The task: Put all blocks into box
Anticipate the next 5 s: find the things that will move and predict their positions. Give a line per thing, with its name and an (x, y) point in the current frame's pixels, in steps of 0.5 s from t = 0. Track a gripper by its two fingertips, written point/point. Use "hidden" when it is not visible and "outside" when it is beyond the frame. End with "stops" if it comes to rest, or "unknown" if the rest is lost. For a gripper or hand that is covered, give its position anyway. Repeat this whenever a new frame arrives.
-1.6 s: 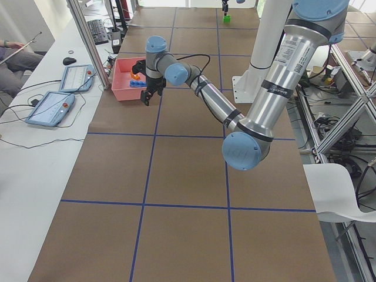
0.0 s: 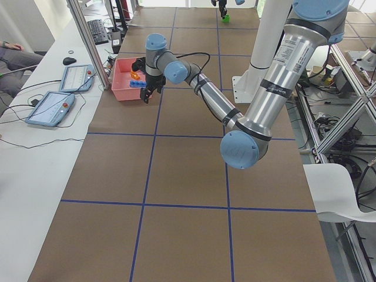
green block: (226, 18) (216, 16) (207, 14) (194, 17) (178, 21) (163, 25) (152, 37) (143, 52) (135, 66) hidden hidden
robot's left gripper: (147, 103)/(159, 94) (147, 103)/(159, 94) (145, 109)/(157, 99) (141, 117)/(153, 107) (142, 125)/(153, 114) (142, 129)/(152, 117) stops
robot's right gripper: (224, 20)/(222, 18) (218, 18)/(216, 16) (208, 14)/(206, 12) (188, 15)/(187, 13) (171, 16)/(171, 14) (158, 22)/(158, 20) (145, 39)/(146, 38) (134, 54)/(136, 51) (130, 65)/(133, 62) (137, 72)/(139, 69) (138, 72)/(142, 64)

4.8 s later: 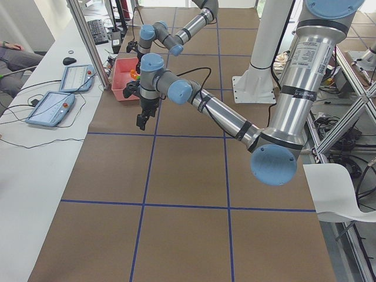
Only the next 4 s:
robot's left gripper: (143, 129)/(152, 117) (145, 132)/(154, 120) (154, 151)/(162, 137) (159, 171)/(168, 156) (160, 191)/(171, 173) (164, 201)/(175, 182) (166, 207)/(174, 187) (162, 202)/(170, 182) (166, 203)/(175, 183)
robot's right gripper: (139, 74)/(142, 68) (138, 62)/(142, 54) (140, 43)/(142, 36) (145, 28)/(145, 22) (156, 12)/(155, 7) (172, 7)/(172, 1) outside (193, 1)/outside (193, 3)/outside

